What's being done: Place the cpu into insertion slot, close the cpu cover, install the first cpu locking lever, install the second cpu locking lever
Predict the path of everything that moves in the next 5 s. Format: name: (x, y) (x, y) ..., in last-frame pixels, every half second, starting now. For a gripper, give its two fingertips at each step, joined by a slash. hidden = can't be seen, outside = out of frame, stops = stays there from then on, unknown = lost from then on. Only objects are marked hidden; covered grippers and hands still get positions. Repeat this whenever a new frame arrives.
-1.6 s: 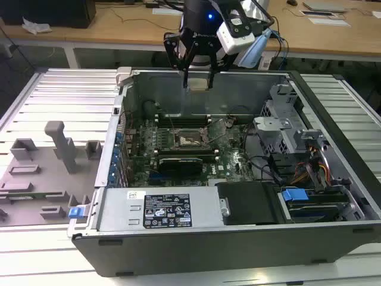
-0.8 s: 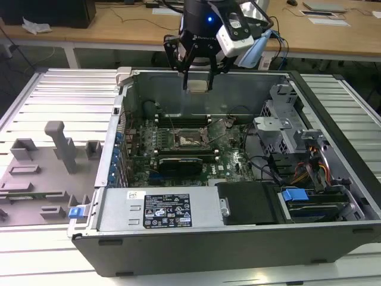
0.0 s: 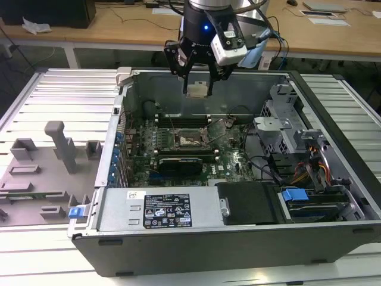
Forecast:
silver square CPU: (197, 91) (198, 94) (198, 97) (199, 100) (199, 104) (199, 106) (199, 108) (199, 111) (200, 112) stops
gripper: (208, 94)/(187, 91) (209, 98)/(189, 92) (209, 100)/(191, 93) (209, 104)/(192, 96) (209, 109)/(195, 99) (208, 112)/(196, 101) (207, 115)/(198, 103) (207, 117)/(199, 104) (206, 118)/(200, 106) (205, 120)/(201, 107) (201, 120)/(197, 107)

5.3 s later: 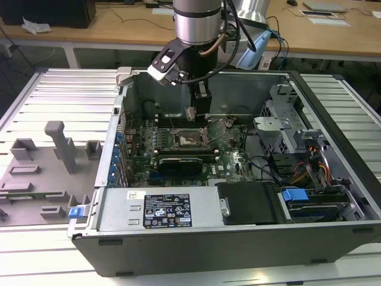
silver square CPU: (195, 114) (194, 116) (194, 119) (193, 123) (192, 126) (192, 128) (192, 130) (192, 131) (192, 132) stops
gripper: (199, 121)/(196, 108) (199, 123)/(195, 110) (198, 126)/(195, 113) (197, 130)/(194, 117) (196, 134)/(193, 121) (195, 135)/(193, 123) (194, 137)/(192, 125) (194, 139)/(192, 126) stops

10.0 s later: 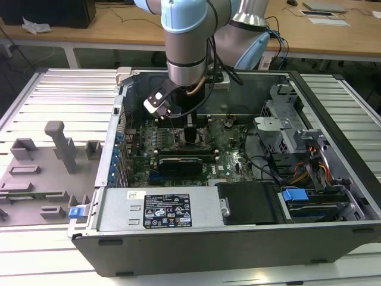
gripper: (191, 144)/(189, 130) (191, 143)/(190, 129) (191, 142)/(190, 130) (190, 140)/(190, 133) (190, 136)/(190, 136) stops

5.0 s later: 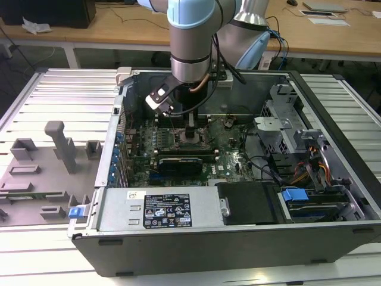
gripper: (190, 136)/(190, 135) (190, 132)/(190, 132) (191, 128)/(191, 128) (191, 123)/(191, 122) (192, 120)/(192, 120) (192, 120)/(191, 120) (192, 120)/(191, 120) (192, 120)/(191, 120) (194, 119)/(194, 119) (203, 119)/(203, 119) (212, 119)/(212, 119)

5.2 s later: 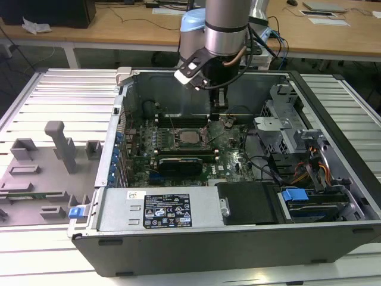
metal CPU socket cover: (215, 130) (215, 130) (215, 130) (215, 130) (214, 129) (213, 129) (212, 128) (208, 127) (205, 126) (197, 132) (189, 137)
gripper: (216, 119)/(216, 119) (226, 119)/(226, 119) (233, 120)/(232, 120) (231, 124)/(231, 124) (231, 125)/(231, 125) (225, 125)/(225, 125) (223, 125)/(223, 125) (220, 125)/(220, 125) (215, 125)/(215, 125) (211, 125)/(211, 124) (207, 124)/(207, 124)

